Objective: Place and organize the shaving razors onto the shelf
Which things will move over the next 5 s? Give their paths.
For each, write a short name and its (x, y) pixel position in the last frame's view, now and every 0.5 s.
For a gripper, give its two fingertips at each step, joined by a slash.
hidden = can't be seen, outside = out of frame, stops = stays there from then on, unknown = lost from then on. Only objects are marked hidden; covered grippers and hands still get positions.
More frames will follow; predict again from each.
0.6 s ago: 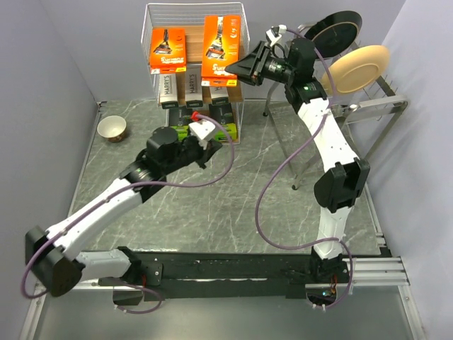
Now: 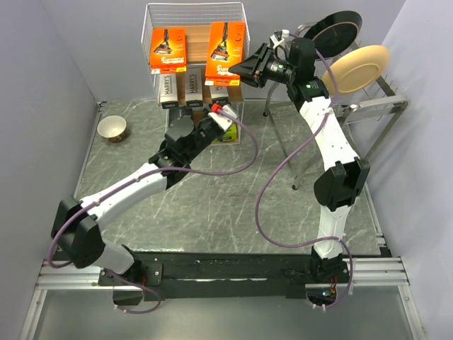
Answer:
robot's left gripper: (234, 109)/(234, 109) (241, 88)/(241, 88) (241, 77)/(241, 77) (230, 74)/(230, 74) (224, 71)/(224, 71) (230, 68)/(230, 68) (226, 77)/(226, 77) (167, 73)/(167, 73) (169, 73)/(169, 73) (170, 67)/(170, 67) (165, 79)/(165, 79)
robot's right gripper: (229, 70)/(231, 74) (231, 67)/(234, 75) (232, 60)/(237, 73) (237, 54)/(242, 70) (229, 57)/(235, 73) (238, 59)/(244, 76) (239, 62)/(245, 78) (239, 65)/(245, 80) (236, 68)/(242, 79) (234, 65)/(240, 77) (229, 64)/(235, 74)

